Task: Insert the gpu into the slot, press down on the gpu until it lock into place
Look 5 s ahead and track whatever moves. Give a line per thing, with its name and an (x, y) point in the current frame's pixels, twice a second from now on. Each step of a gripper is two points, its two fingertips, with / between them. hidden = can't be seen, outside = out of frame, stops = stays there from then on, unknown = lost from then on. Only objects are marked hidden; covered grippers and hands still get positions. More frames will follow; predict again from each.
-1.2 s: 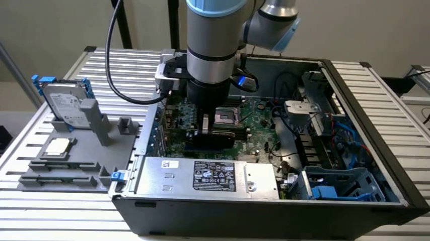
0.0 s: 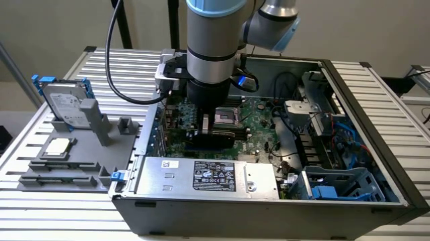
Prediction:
gripper: (204, 133)/(204, 138) (204, 133)/(204, 139) (204, 133)/(204, 139) (204, 133)/(204, 139) (204, 133)/(204, 139) (204, 131)/(204, 139) (204, 124)/(204, 132) (204, 124)/(204, 128) stops

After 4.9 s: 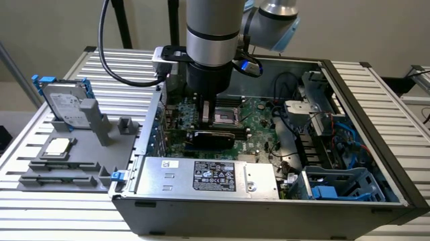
gripper: (204, 126)/(204, 126) (204, 126)/(204, 126) (202, 126)/(202, 126) (202, 127)/(202, 127) (201, 128)/(201, 128) (201, 128)/(201, 129) (201, 129)/(201, 130) (201, 128)/(201, 128) (201, 121)/(201, 121) (201, 117)/(201, 117) (201, 117)/(201, 117)

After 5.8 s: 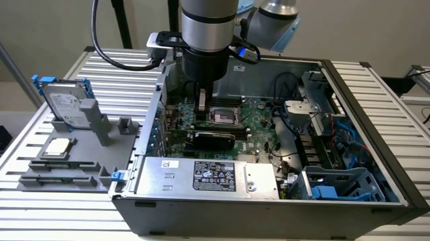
gripper: (201, 116)/(201, 117) (201, 116)/(201, 116) (201, 116)/(201, 116) (201, 116)/(201, 116) (200, 116)/(200, 116) (194, 117)/(194, 117) (188, 118)/(188, 118) (180, 118)/(180, 118) (177, 119)/(177, 119) (175, 122)/(174, 122) (171, 122)/(171, 123)

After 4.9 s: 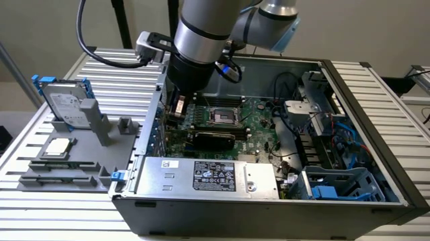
gripper: (172, 122)/(172, 123) (170, 122)/(170, 122) (169, 121)/(169, 122) (168, 121)/(168, 121) (166, 119)/(166, 120) (166, 119)/(166, 120) (166, 121)/(166, 121) (170, 118)/(170, 118) (178, 115)/(178, 115) (187, 117)/(187, 117) (196, 119)/(196, 119)

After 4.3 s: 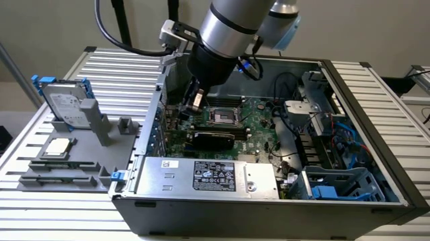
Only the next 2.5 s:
gripper: (183, 116)/(183, 116) (192, 118)/(192, 118) (201, 120)/(201, 120) (210, 120)/(210, 121) stops

